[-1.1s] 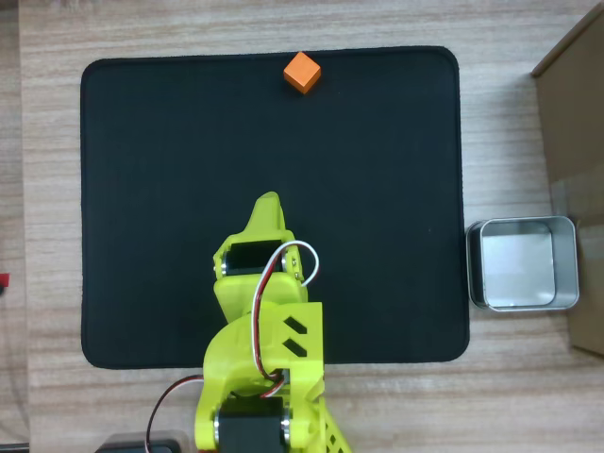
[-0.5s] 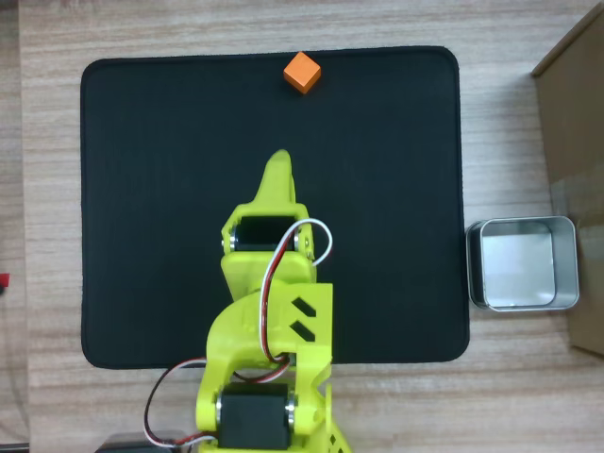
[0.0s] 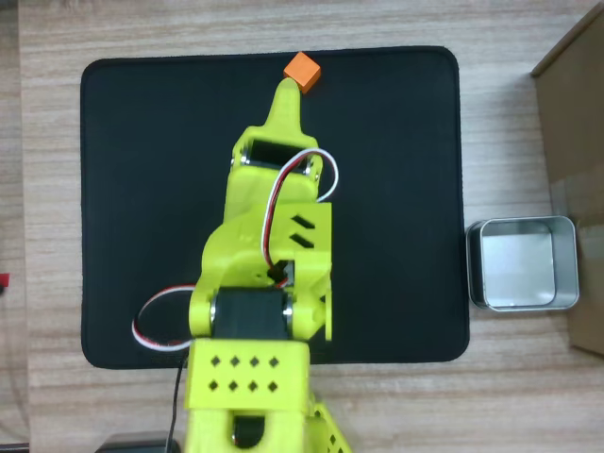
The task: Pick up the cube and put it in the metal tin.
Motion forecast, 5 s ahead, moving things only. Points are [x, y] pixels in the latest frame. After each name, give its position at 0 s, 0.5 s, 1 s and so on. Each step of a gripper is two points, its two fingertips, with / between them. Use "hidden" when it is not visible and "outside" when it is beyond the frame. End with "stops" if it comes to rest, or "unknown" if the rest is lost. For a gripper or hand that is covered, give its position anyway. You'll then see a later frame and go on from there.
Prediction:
orange cube: [302, 73] hidden hidden hidden hidden hidden [479, 162] [518, 206] [562, 254] hidden hidden
gripper: [282, 127]/[291, 91] [297, 91]/[318, 50] [282, 83]/[308, 43] [299, 90]/[325, 56] [292, 86]/[301, 74] [323, 50]/[334, 37] [432, 121]/[446, 109] [529, 218]/[543, 207] [536, 253]/[551, 245] [539, 261]/[556, 252] [520, 227]/[555, 207]

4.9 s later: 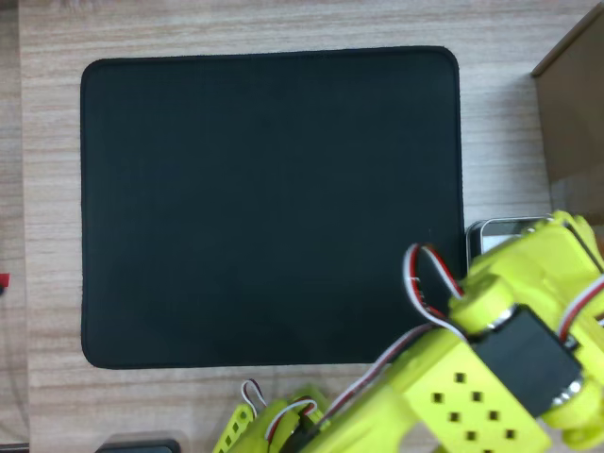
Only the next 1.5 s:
gripper: [529, 248]/[563, 230] [412, 113]/[430, 94] [291, 138]/[291, 138] [263, 159]/[263, 159]

